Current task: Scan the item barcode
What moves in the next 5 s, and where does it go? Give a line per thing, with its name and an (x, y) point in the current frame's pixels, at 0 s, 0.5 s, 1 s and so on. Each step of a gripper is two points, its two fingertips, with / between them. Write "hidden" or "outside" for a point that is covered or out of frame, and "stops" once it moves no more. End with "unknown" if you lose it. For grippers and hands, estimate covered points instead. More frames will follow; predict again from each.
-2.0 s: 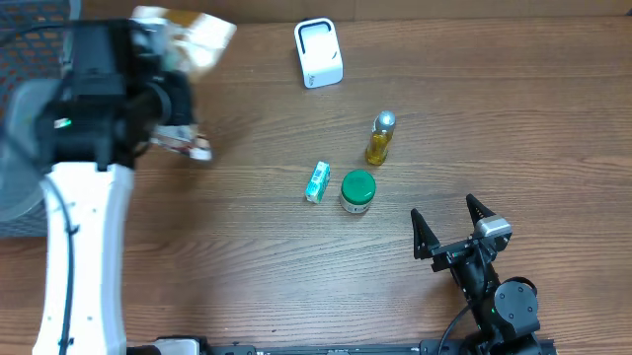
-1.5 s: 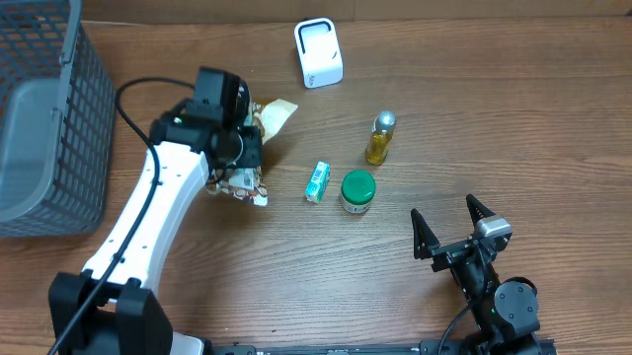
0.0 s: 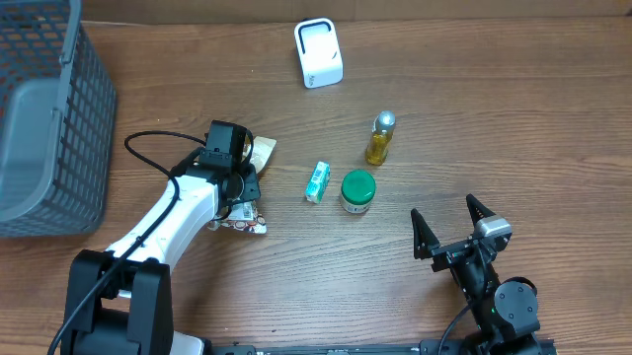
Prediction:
crinkled snack bag: (242, 186) (238, 189) (235, 192) stops
robot's left gripper: (234, 189)/(244, 187) (232, 187)/(243, 185) (215, 194)/(259, 187) (219, 157)/(266, 154) (219, 146)/(267, 142) stops
robot's right gripper: (417, 211)/(466, 197) (417, 211)/(466, 197) (417, 211)/(466, 197) (417, 211)/(466, 197) (417, 211)/(466, 197) (417, 211)/(466, 197) (418, 211)/(466, 197) (423, 207)/(473, 195) (429, 206)/(477, 199) (446, 203)/(496, 196) (445, 204)/(494, 197)

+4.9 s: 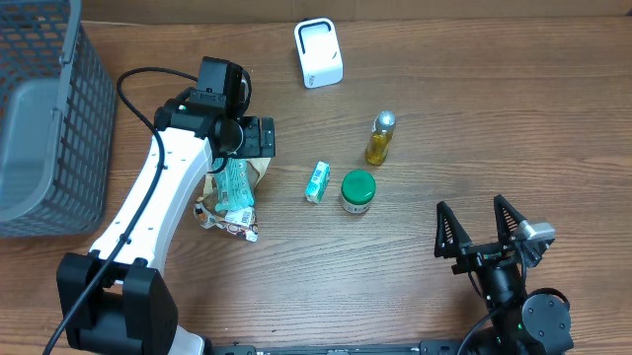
robot's right gripper: (444, 204)/(494, 198) (453, 181)/(509, 175) (393, 140)/(445, 137) (375, 137)/(422, 134) (393, 131)/(443, 141) (394, 131)/(443, 142) (389, 136)/(438, 147) (391, 136)/(440, 147) (371, 147)/(418, 162) (342, 170)/(390, 179) (345, 184)/(389, 191)

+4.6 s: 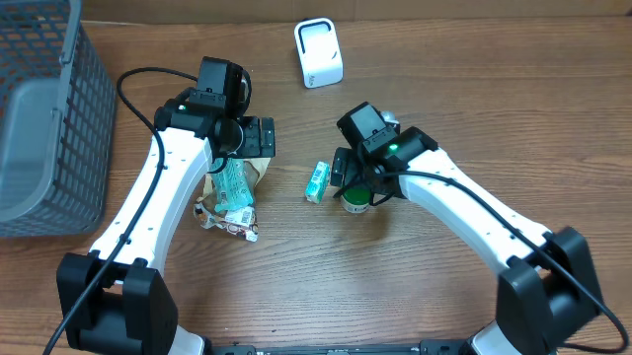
white jar with green lid: (357, 191) (358, 193) (359, 195) (360, 200) (360, 208) stops
robot's right gripper: (342, 174)/(389, 182) (346, 186)/(388, 193) (346, 190)/(382, 195) (347, 190)/(378, 191) (348, 207)/(381, 209) (337, 205)/(380, 210) (342, 205)/(379, 210) (346, 210)/(381, 216) (344, 213)/(376, 221) (346, 204)/(381, 212) (351, 207)/(379, 214)

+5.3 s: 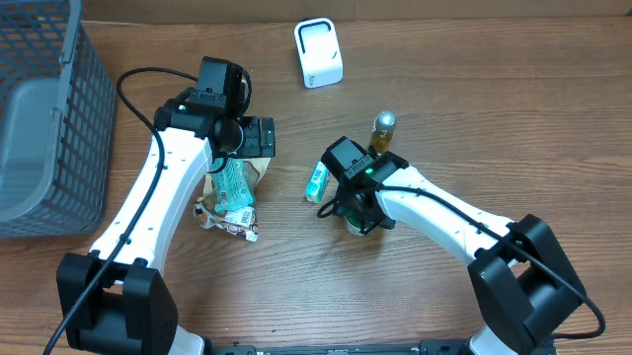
white jar with green lid: (360, 214) (359, 214) (344, 226) (320, 245) (302, 258) (296, 260) stops
robot's right gripper: (346, 207)/(379, 215) (343, 206)/(378, 215) (354, 218)/(382, 224) (310, 233)/(337, 240) (285, 251)/(310, 264) (279, 252)/(303, 268) stops

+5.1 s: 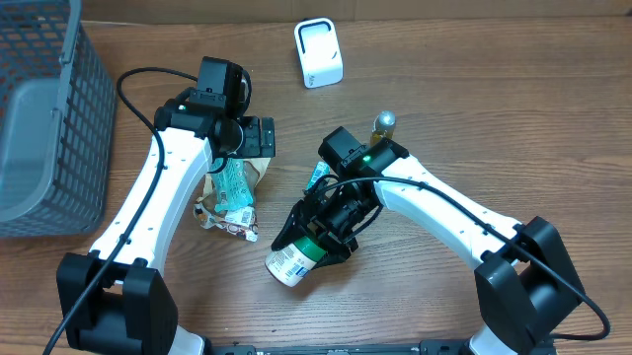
white jar with green lid: (295, 260) (311, 253) (322, 244) (322, 242) (319, 244) (315, 196) (324, 133) (343, 67) (353, 36) (357, 27) (355, 1)
robot's right gripper: (279, 252)/(303, 268) (297, 246)/(323, 256) (310, 235)/(337, 242) (308, 236)/(335, 243) (306, 237)/(333, 244) (294, 195)/(320, 201) (310, 95)/(331, 103) (340, 38)/(361, 47) (344, 28)/(366, 36) (353, 18)/(376, 27) outside

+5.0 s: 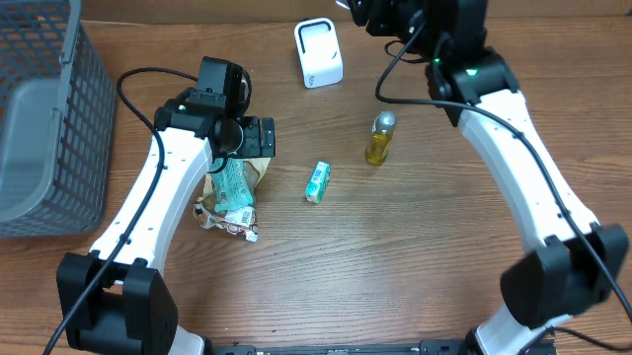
white jar with green lid: (355, 1) hidden (320, 3) (316, 10) (316, 18) (318, 26) (318, 26) (318, 21) (320, 3) hidden (502, 139)
robot's right gripper: outside outside (313, 3)/outside (310, 12)/(336, 5) (313, 18)/(339, 12) (313, 30)/(338, 24) (313, 31)/(338, 26) (313, 25)/(338, 19) outside outside (485, 105)/(512, 118)

